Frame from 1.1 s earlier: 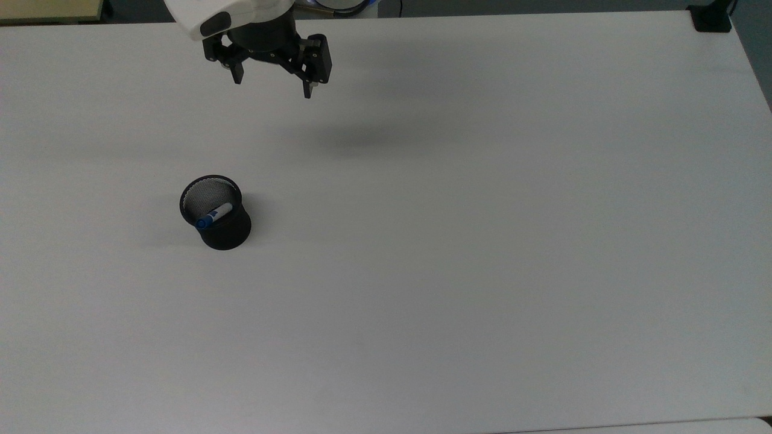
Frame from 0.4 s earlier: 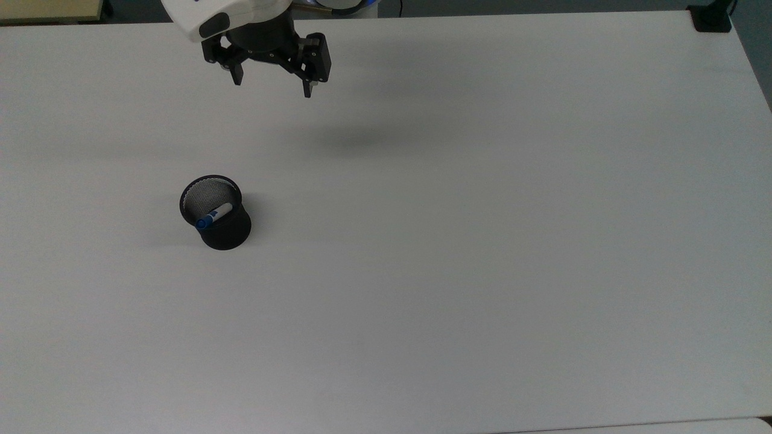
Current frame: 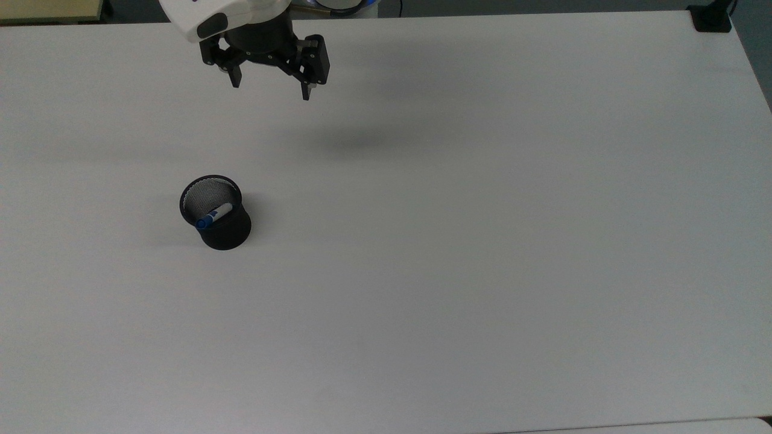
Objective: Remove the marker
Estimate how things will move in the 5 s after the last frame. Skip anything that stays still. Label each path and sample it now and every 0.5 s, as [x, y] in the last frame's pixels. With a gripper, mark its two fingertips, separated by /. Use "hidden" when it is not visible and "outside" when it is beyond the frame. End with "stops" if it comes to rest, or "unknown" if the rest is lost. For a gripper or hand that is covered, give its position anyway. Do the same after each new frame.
white marker with blue cap: [214, 217] [214, 217] [214, 217] [214, 217] [214, 217] [214, 217] [214, 217] [214, 217] [207, 207] [188, 177] [255, 96]
gripper: [239, 83]/[303, 94] [204, 118]/[267, 128] [178, 173]/[229, 183] [175, 208]/[214, 216] [177, 225]/[205, 231] [177, 226]/[206, 231] [183, 227]/[217, 233] [191, 231]/[213, 234] [191, 230]/[201, 232] [164, 188]/[177, 190] [249, 110]/[260, 110]

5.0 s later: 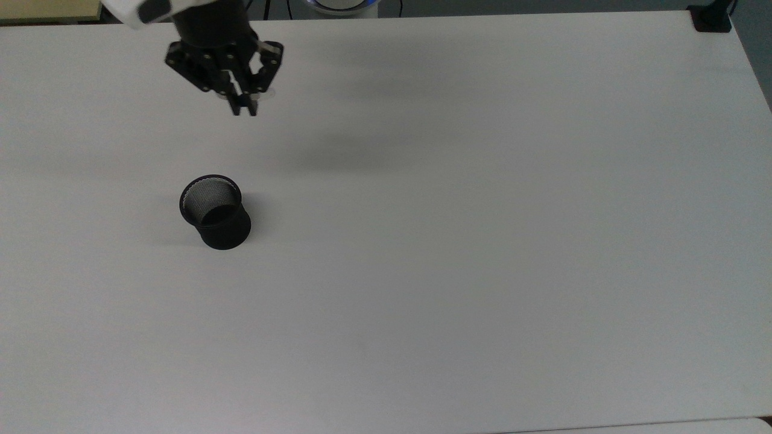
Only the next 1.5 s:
white marker with blue cap: [255, 96] hidden hidden [288, 151]
gripper: [237, 111]/[248, 111] [275, 135]/[285, 134] [263, 149]/[272, 147] [256, 169]/[280, 165]

